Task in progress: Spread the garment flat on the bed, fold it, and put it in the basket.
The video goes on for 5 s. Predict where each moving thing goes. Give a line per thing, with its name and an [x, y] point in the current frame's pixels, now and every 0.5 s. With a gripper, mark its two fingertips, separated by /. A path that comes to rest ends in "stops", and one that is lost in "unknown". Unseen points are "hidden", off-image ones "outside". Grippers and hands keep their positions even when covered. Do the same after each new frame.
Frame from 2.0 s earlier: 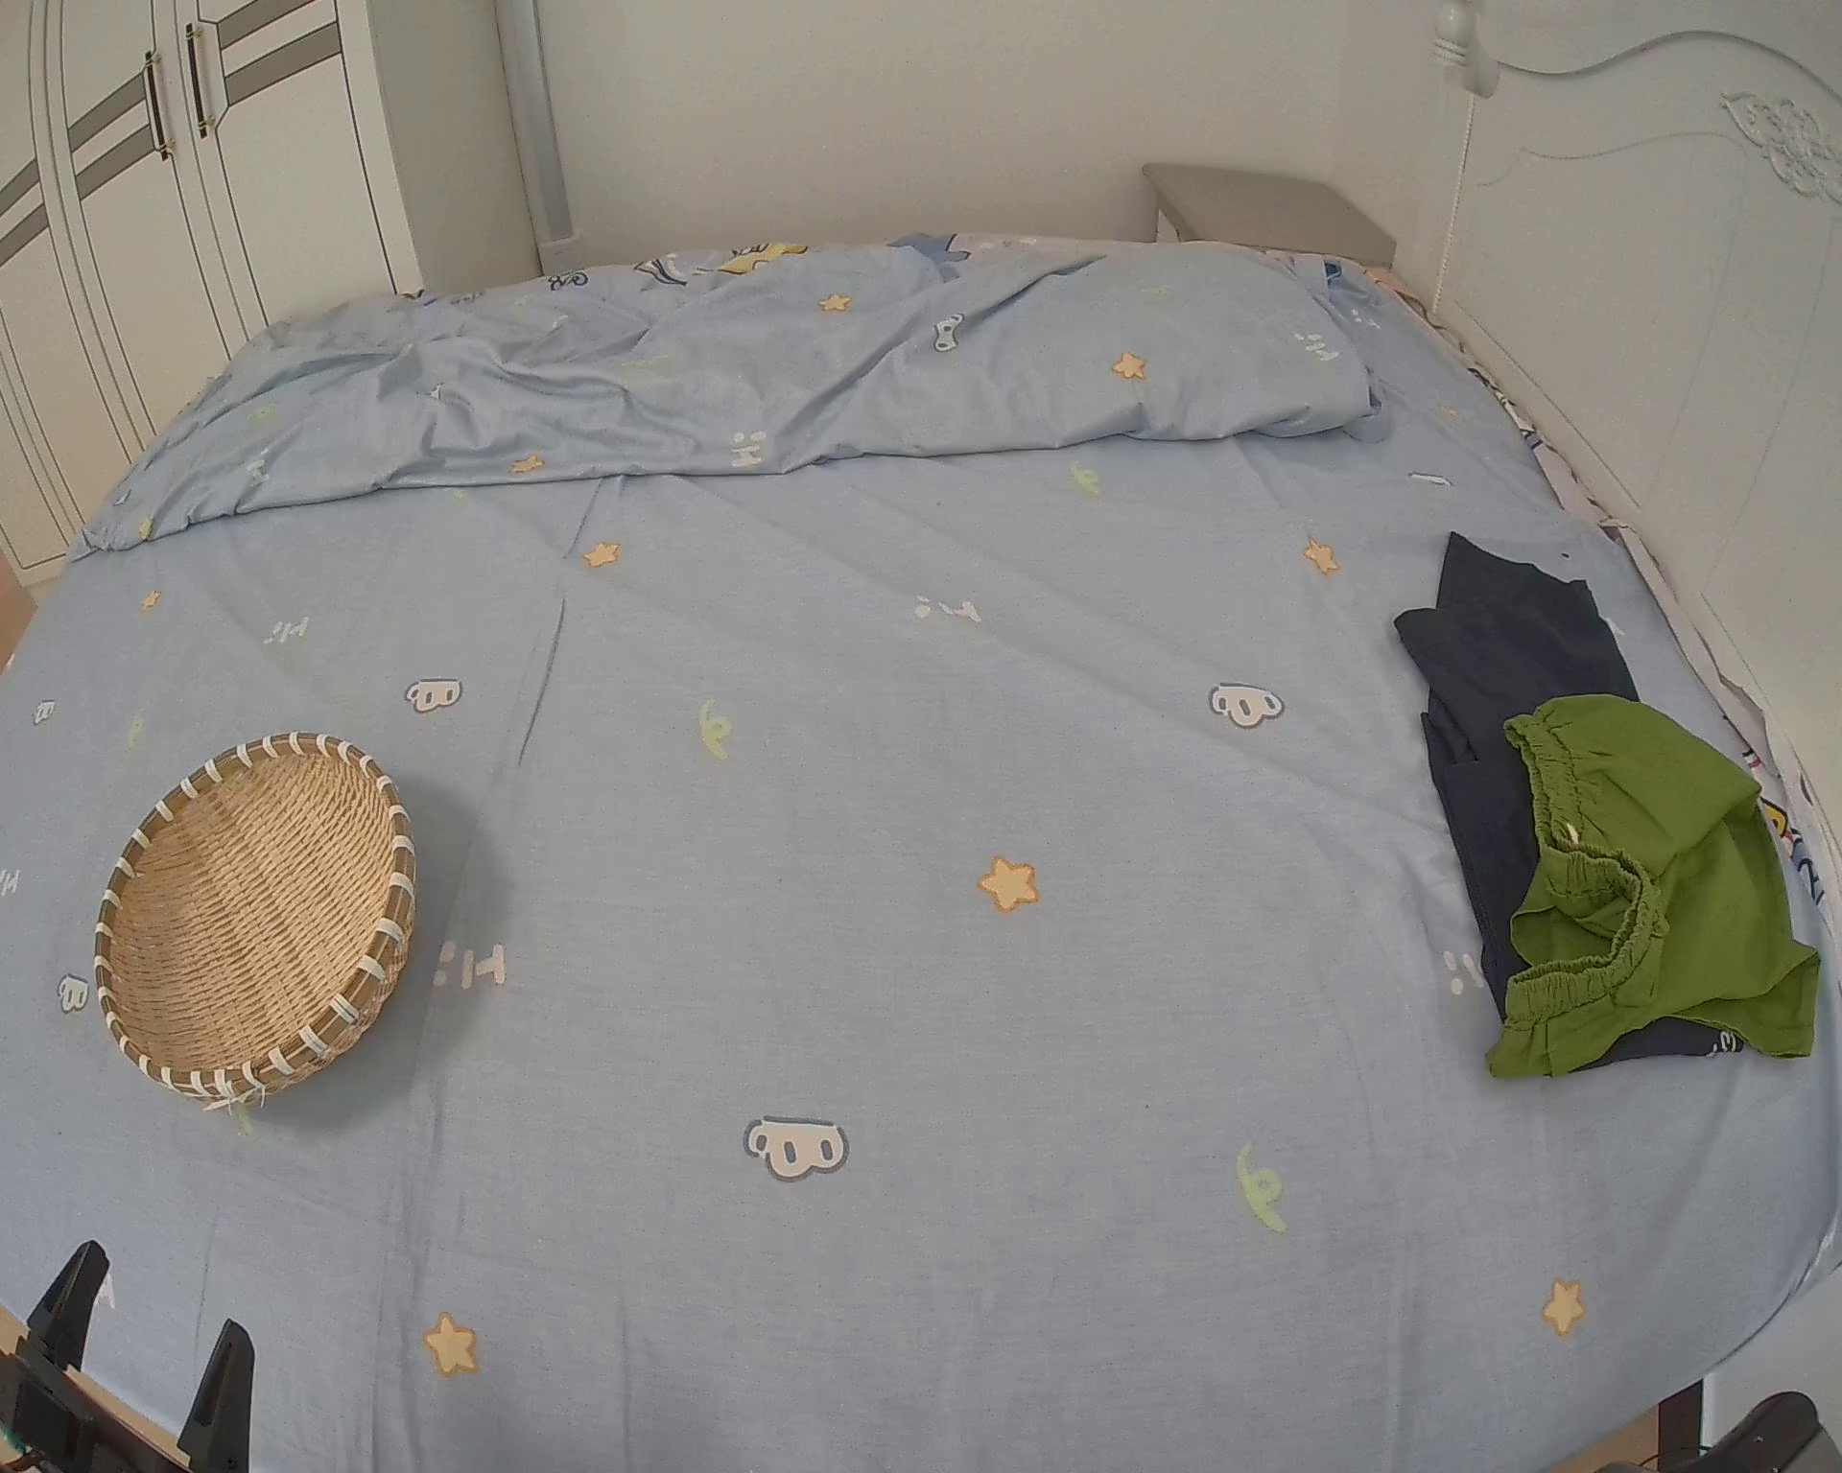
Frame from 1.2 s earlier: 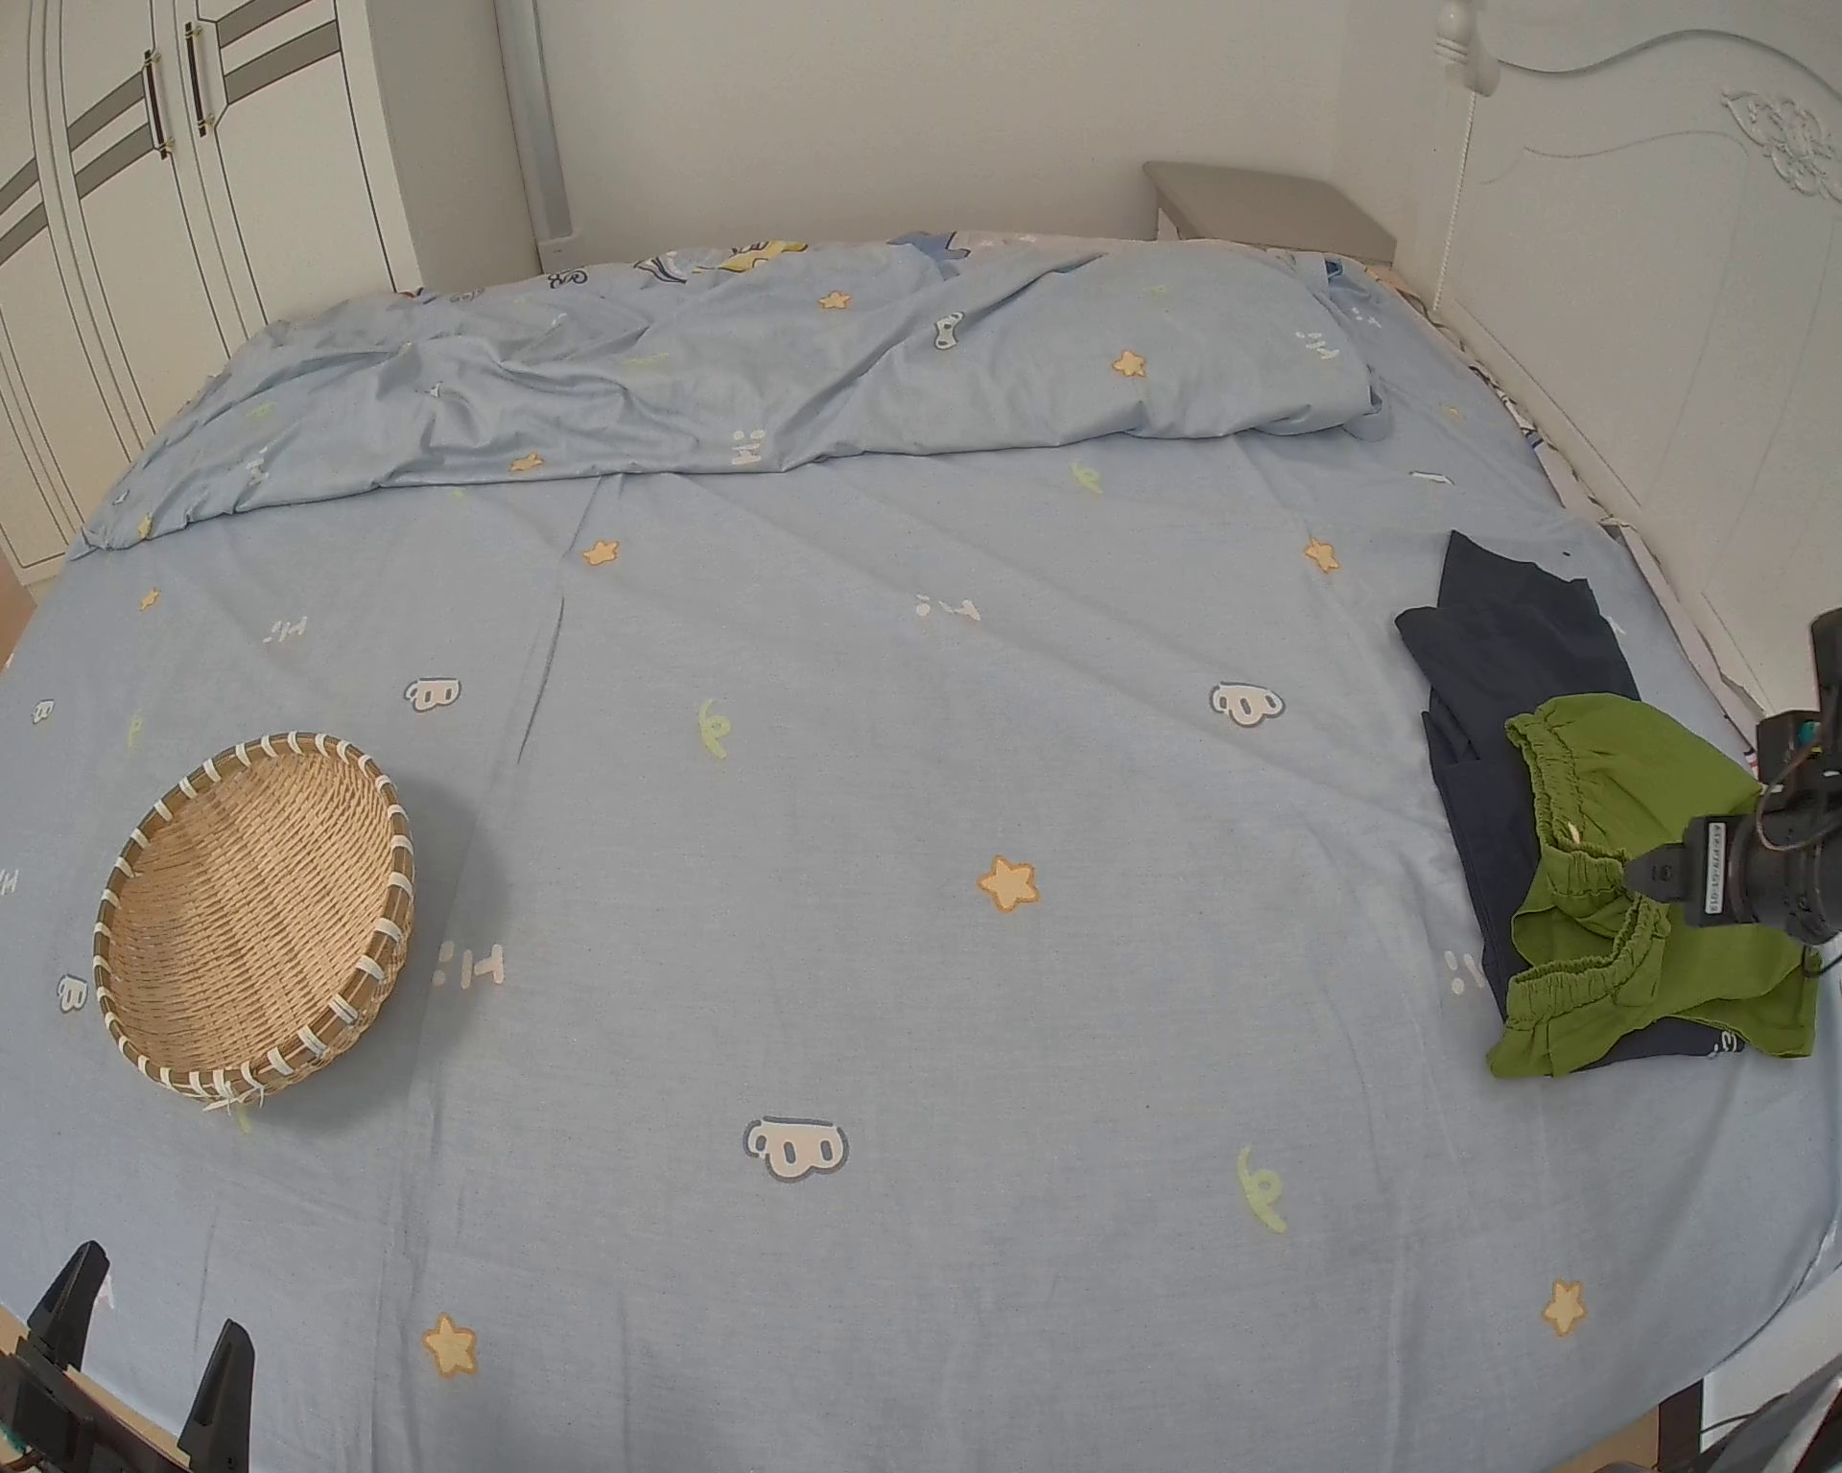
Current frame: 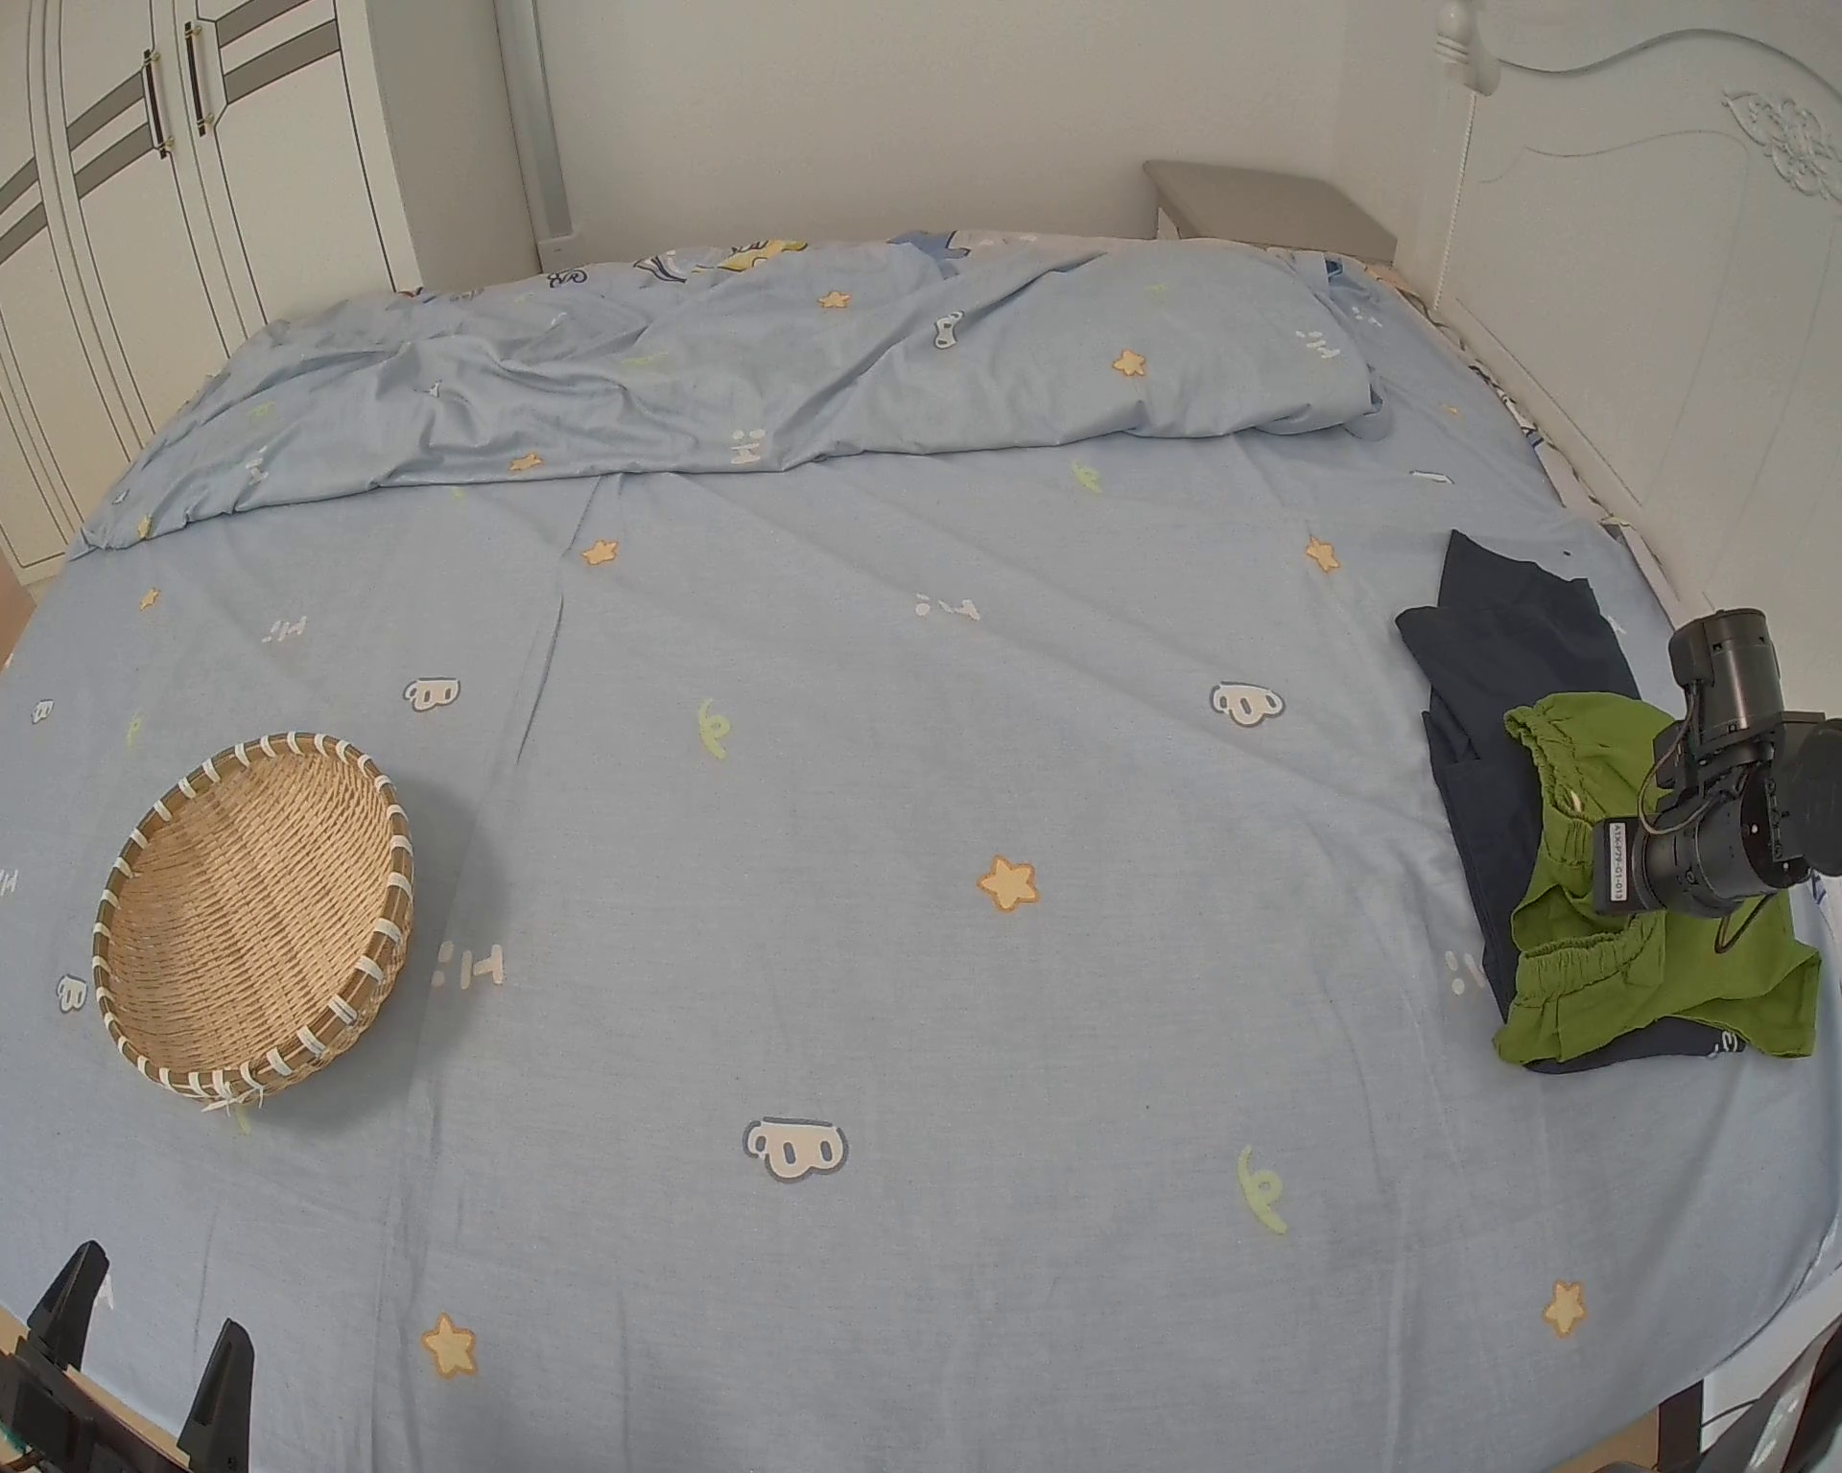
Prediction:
green shorts: [1649, 886] [1669, 869] [1517, 917] [1224, 1009] [1086, 1094] [1032, 1125] stops
robot's left gripper: [92, 1237]/[226, 1318] [92, 1237]/[226, 1318] [92, 1237]/[226, 1318] [92, 1237]/[226, 1318] [92, 1237]/[226, 1318] [92, 1237]/[226, 1318] [15, 1162]/[111, 1285] [262, 1079]/[324, 1144] [470, 1196]/[549, 1242] [551, 1318]/[619, 1361] [584, 1308]/[648, 1356]
robot's right gripper: [1604, 879]/[1618, 877] [1563, 777]/[1577, 778] [1409, 652]/[1424, 658] [897, 834]/[924, 832] [583, 1073]/[809, 1012] [591, 1168]/[805, 1095] [881, 1052]/[1074, 996] [1323, 918]/[1419, 931] [1425, 912]/[1497, 935] [1456, 927]/[1521, 948] [1443, 948]/[1510, 966]

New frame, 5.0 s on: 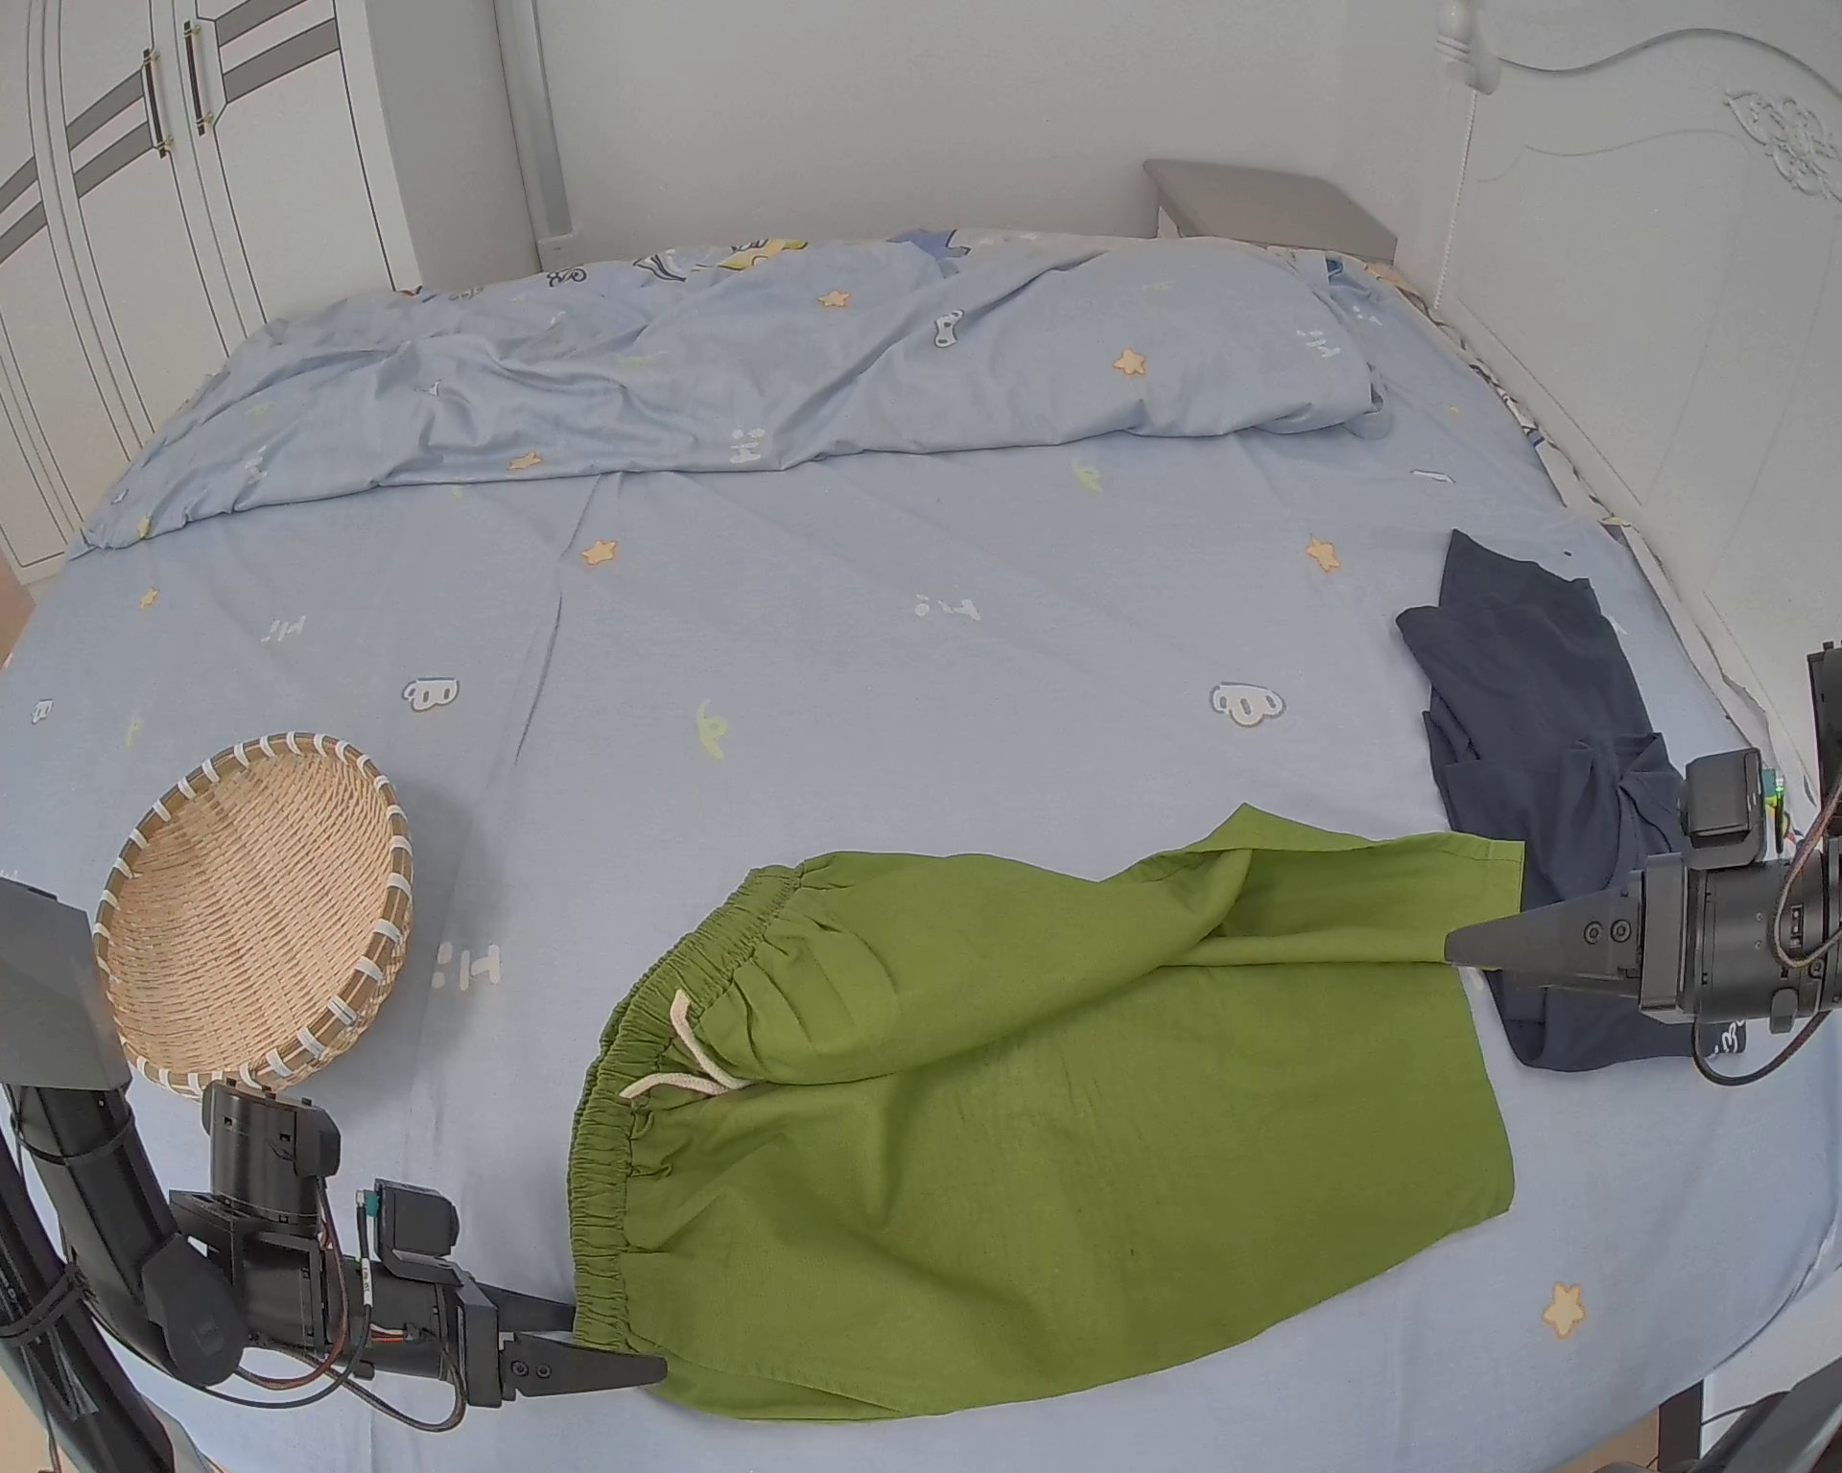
green shorts: [1036, 1119] [1036, 1122] [1017, 1123] [994, 1126] [990, 1128] [990, 1128] [989, 1134] [988, 1150] [992, 1171] [1000, 1195] [1004, 1203]
robot's left gripper: [584, 1308]/[648, 1356] [620, 1334]/[626, 1338] [525, 1305]/[528, 1306] [478, 1286]/[480, 1288] [477, 1284]/[479, 1286] [478, 1284]/[481, 1287] [478, 1284]/[480, 1286] [456, 1291]/[459, 1292] [440, 1359]/[444, 1358] [450, 1402]/[456, 1402] [429, 1398]/[485, 1401]
robot's right gripper: [1443, 948]/[1510, 966] [1436, 955]/[1505, 973] [1447, 1052]/[1521, 1059] [1425, 1249]/[1500, 1237] [1374, 1279]/[1438, 1269] [1353, 1283]/[1406, 1279] [1362, 1286]/[1398, 1286] [1398, 1300]/[1402, 1301] [1416, 1361]/[1421, 1360] [1424, 1381]/[1429, 1380] [1392, 1383]/[1455, 1369]

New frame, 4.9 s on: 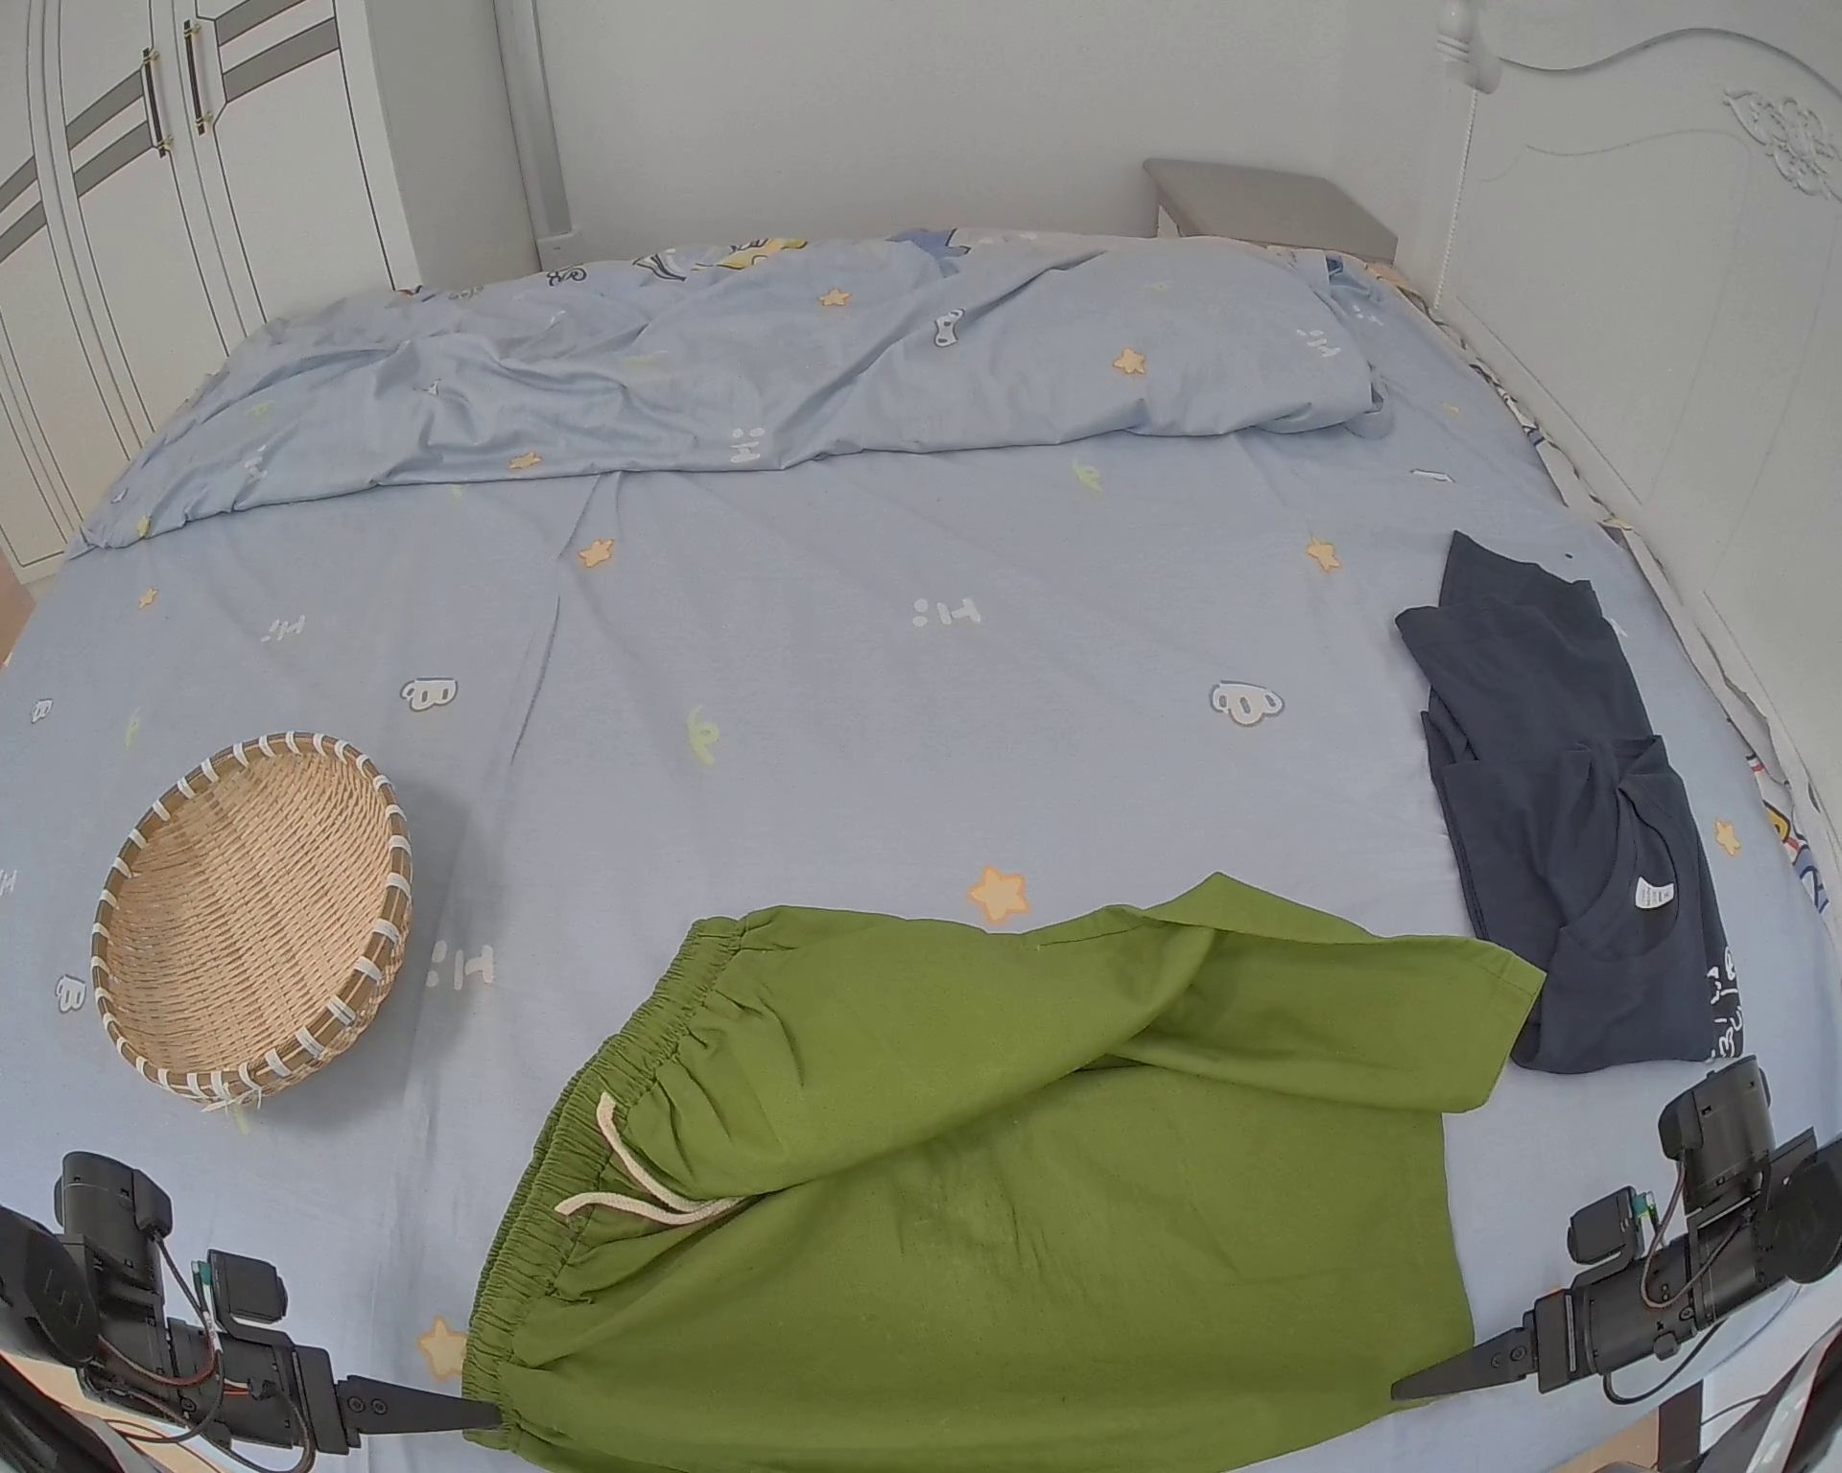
green shorts: [1004, 1203] [1004, 1203] [1004, 1203] [1004, 1203] [1004, 1203] [1004, 1203] [1002, 1199] [993, 1188] [978, 1174] [964, 1159] [964, 1158]
robot's left gripper: [432, 1402]/[486, 1405] [395, 1297]/[448, 1294] [392, 909]/[441, 864] [575, 812]/[659, 744] [671, 918]/[763, 860] [696, 964]/[790, 912] [737, 949]/[747, 944] [609, 886]/[618, 880] [583, 872]/[591, 865] [580, 867]/[589, 861] [577, 856]/[585, 850]
robot's right gripper: [1390, 1390]/[1452, 1376] [1442, 1273]/[1502, 1255] [1520, 952]/[1577, 946] [1507, 816]/[1564, 815] [1476, 840]/[1537, 836] [1472, 846]/[1533, 842] [1468, 851]/[1530, 847] [1456, 860]/[1519, 859] [1435, 887]/[1503, 889] [1410, 765]/[1477, 786] [1344, 795]/[1408, 835]

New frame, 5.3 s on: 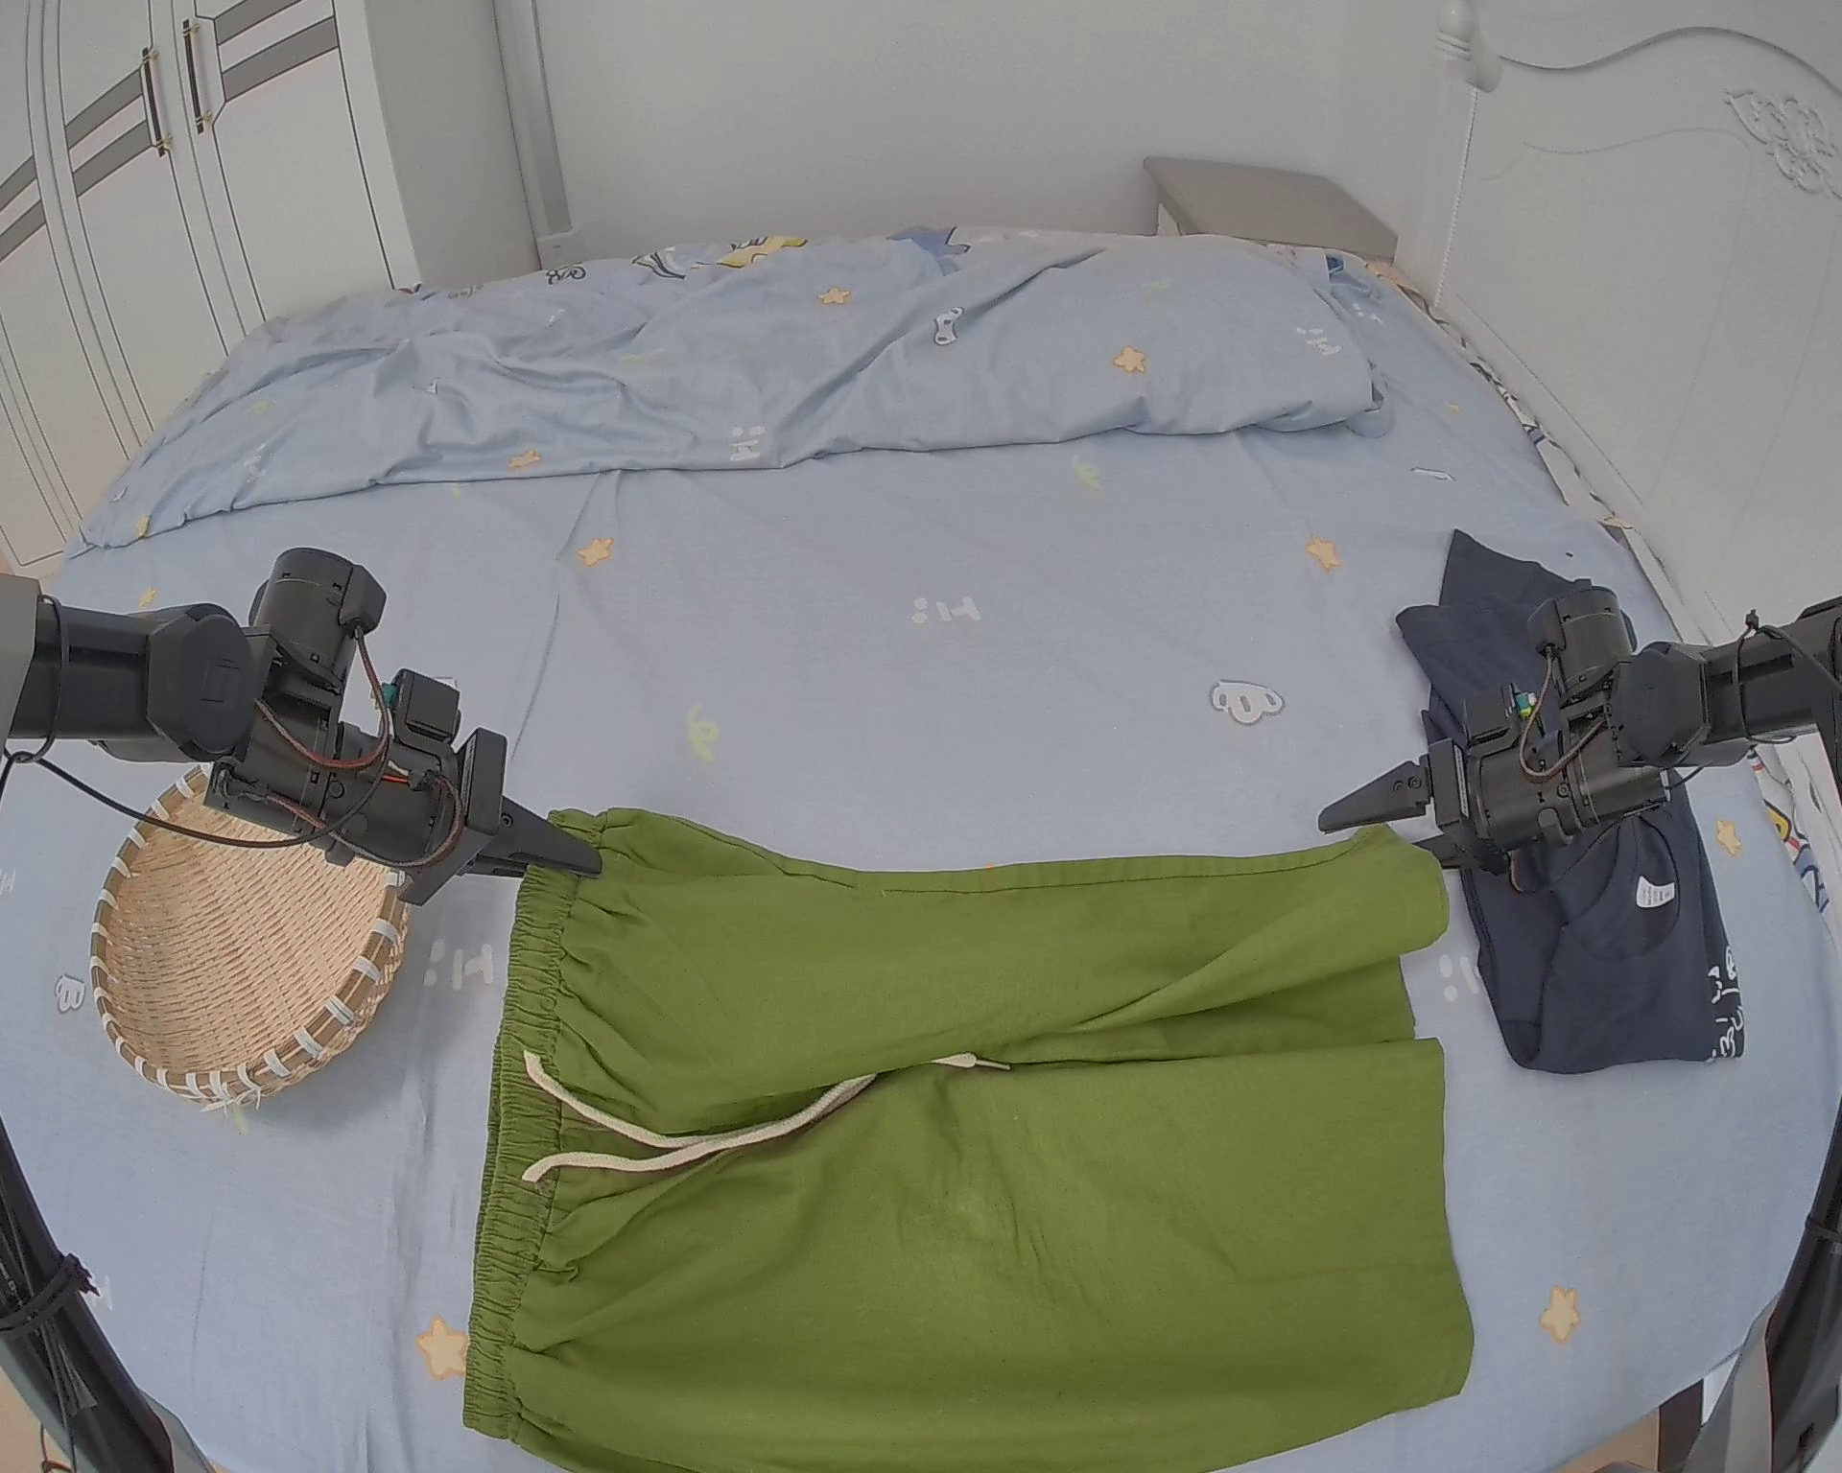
green shorts: [964, 1157] [964, 1153] [961, 1129] [960, 1084] [967, 1053] [963, 1060] stops
robot's left gripper: [578, 858]/[587, 852] [579, 861]/[588, 854] [549, 814]/[558, 808] [509, 789]/[517, 783] [522, 762]/[529, 758] [517, 764]/[525, 761] [500, 778]/[560, 752] [489, 748]/[570, 720] [473, 966]/[555, 938] [456, 1260]/[526, 1254] [467, 1284]/[540, 1291]
robot's right gripper: [1318, 824]/[1383, 863] [1339, 841]/[1343, 844] [1331, 796]/[1335, 799] [1301, 695]/[1305, 697] [1284, 614]/[1289, 616] [1266, 621]/[1271, 622] [1220, 628]/[1288, 641] [1257, 652]/[1326, 671] [1362, 831]/[1429, 852] [1413, 969]/[1475, 975] [1421, 980]/[1482, 982]

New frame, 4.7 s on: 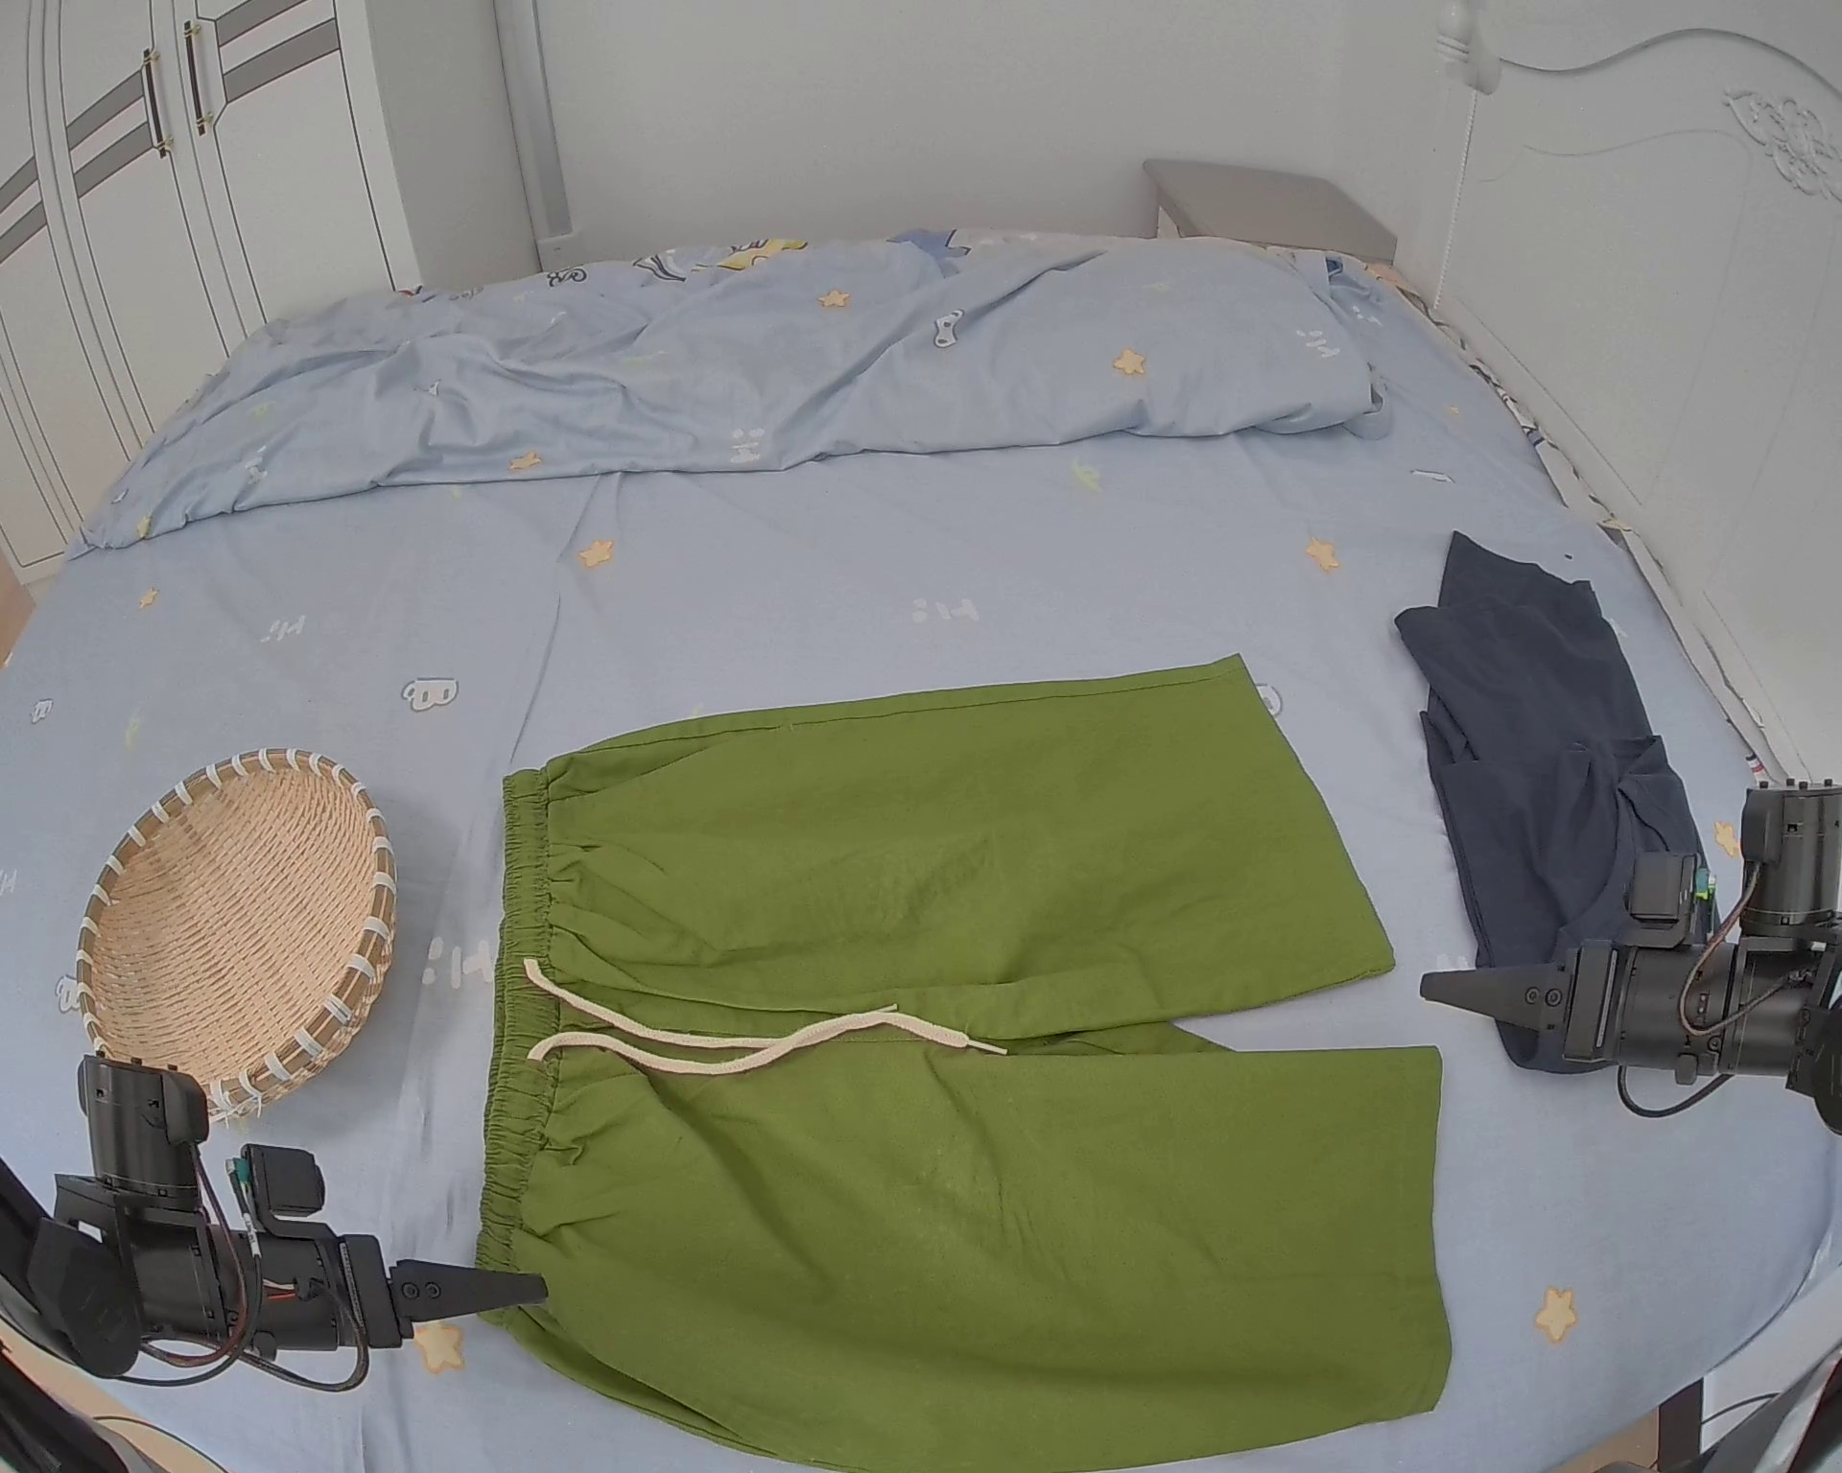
robot's left gripper: [460, 1282]/[529, 1276] [472, 1292]/[545, 1297] [494, 1285]/[541, 1288] [477, 1304]/[483, 1303] [466, 1359]/[472, 1362] [459, 1345]/[465, 1347] [457, 1339]/[463, 1341] [455, 1335]/[461, 1337] [455, 1336]/[461, 1337] [433, 1311]/[439, 1312] [423, 1317]/[429, 1318]
robot's right gripper: [1416, 986]/[1478, 988] [1423, 972]/[1483, 975] [1426, 967]/[1486, 970] [1424, 1004]/[1484, 1004] [1415, 1280]/[1479, 1258] [1403, 1385]/[1465, 1355] [1374, 1398]/[1439, 1370] [1336, 1424]/[1399, 1391] [1332, 1424]/[1390, 1395] [1376, 1416]/[1381, 1414] [1411, 1442]/[1417, 1440]

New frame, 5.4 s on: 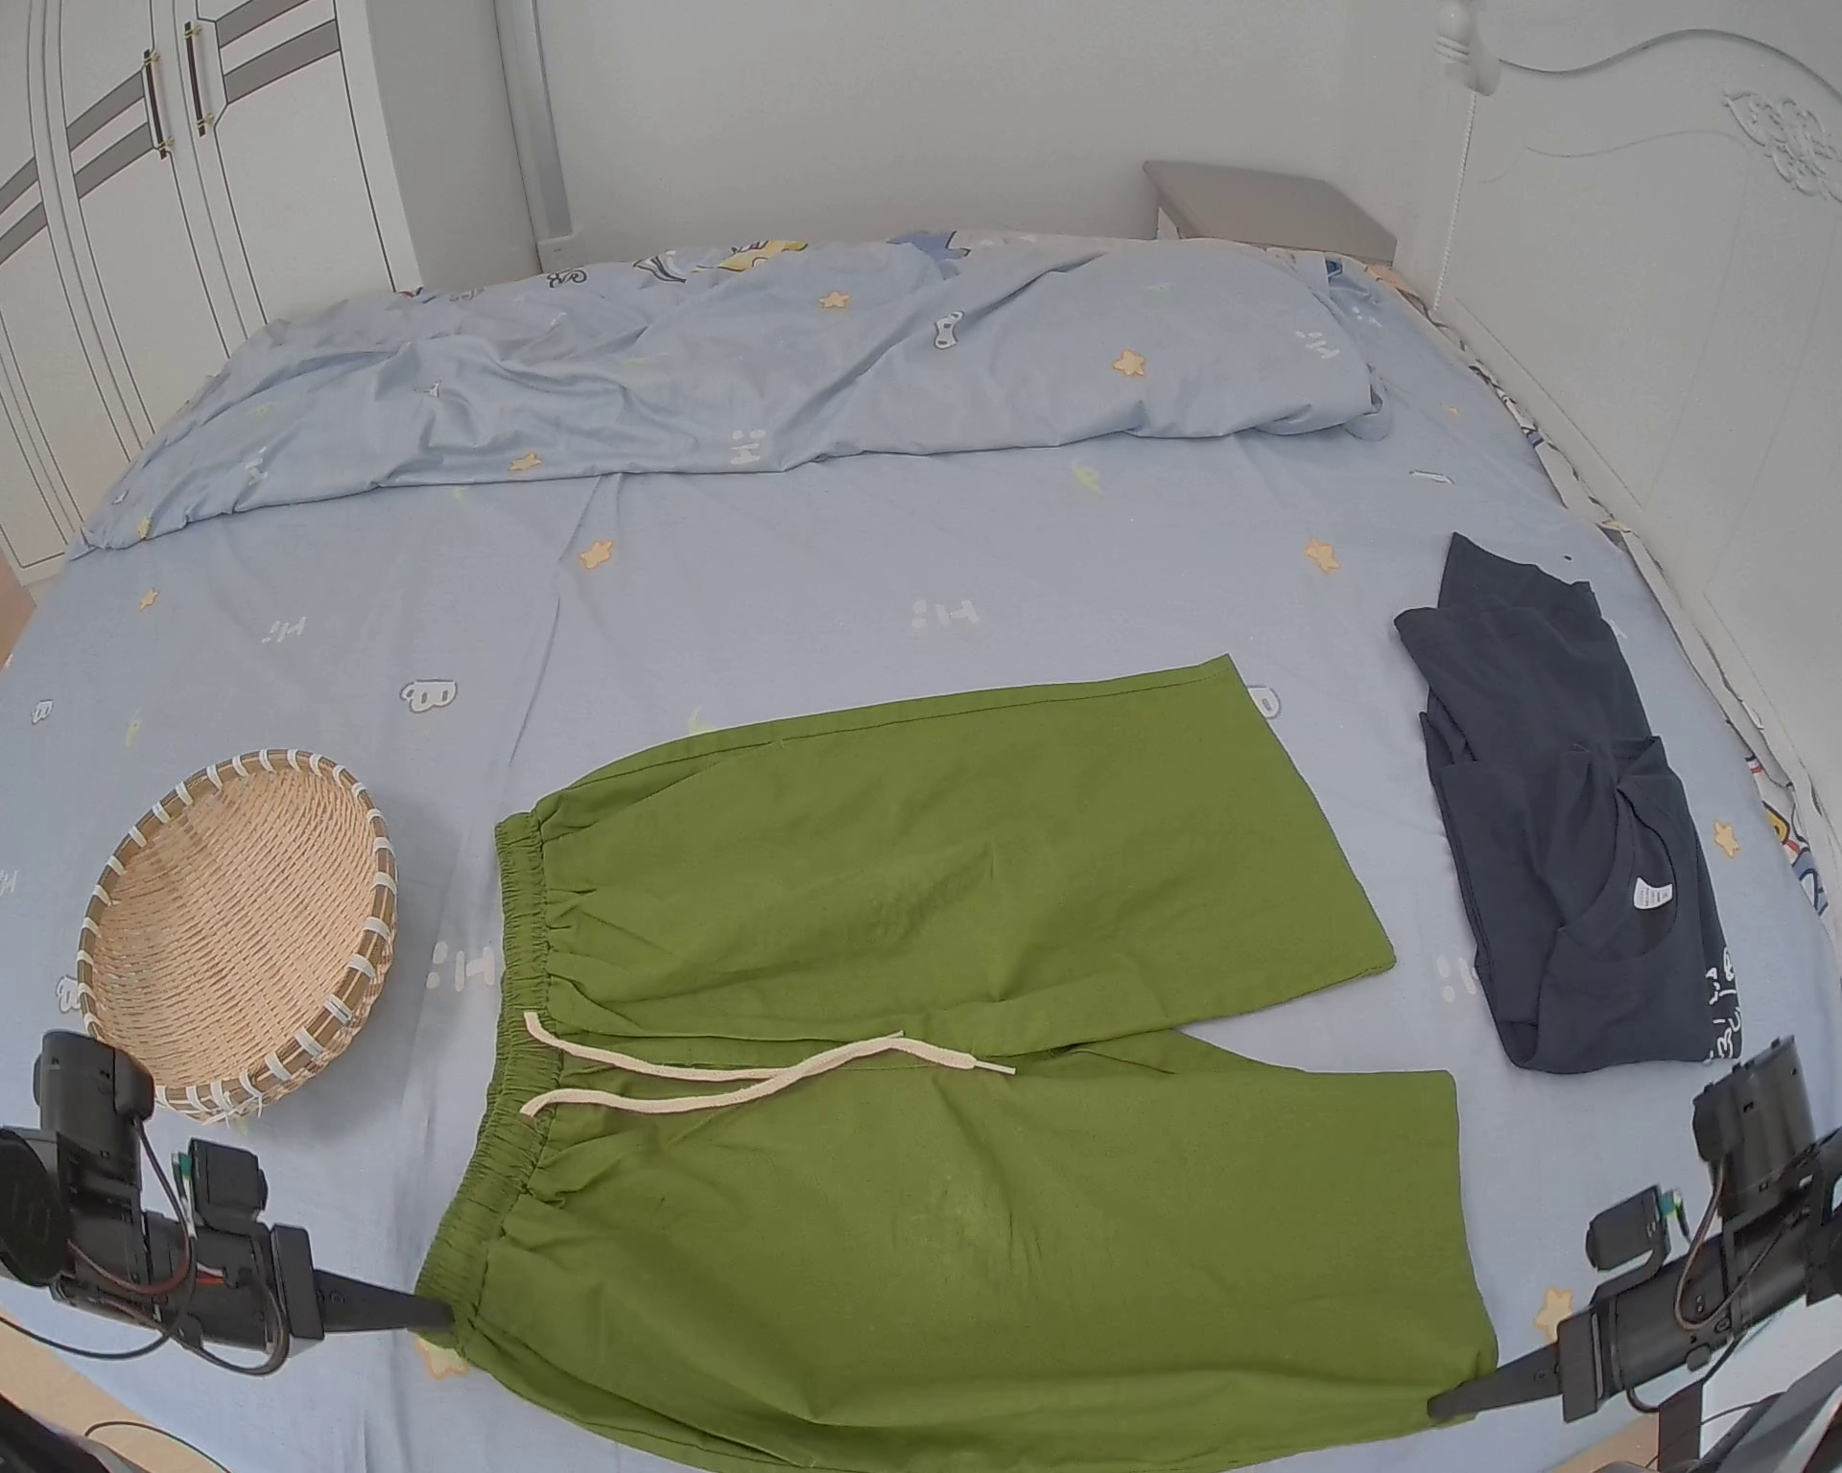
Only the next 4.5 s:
green shorts: [961, 1090] [963, 993] [964, 906] [961, 870] [957, 863] [949, 873] stops
robot's left gripper: [433, 1305]/[438, 1303] [396, 1079]/[401, 1073] [404, 887]/[408, 877] [423, 820]/[428, 810] [436, 816]/[440, 806] [451, 826]/[456, 816] [451, 841]/[469, 801] [450, 881]/[501, 778] [478, 965]/[537, 901] [479, 998]/[548, 962]
robot's right gripper: [1424, 1408]/[1429, 1405] [1475, 1063]/[1479, 1062] [1402, 757]/[1407, 761] [1337, 613]/[1343, 618] [1311, 615]/[1317, 620] [1284, 641]/[1290, 646] [1250, 646]/[1276, 662] [1226, 665]/[1298, 708] [1275, 729]/[1344, 768] [1294, 721]/[1360, 762]

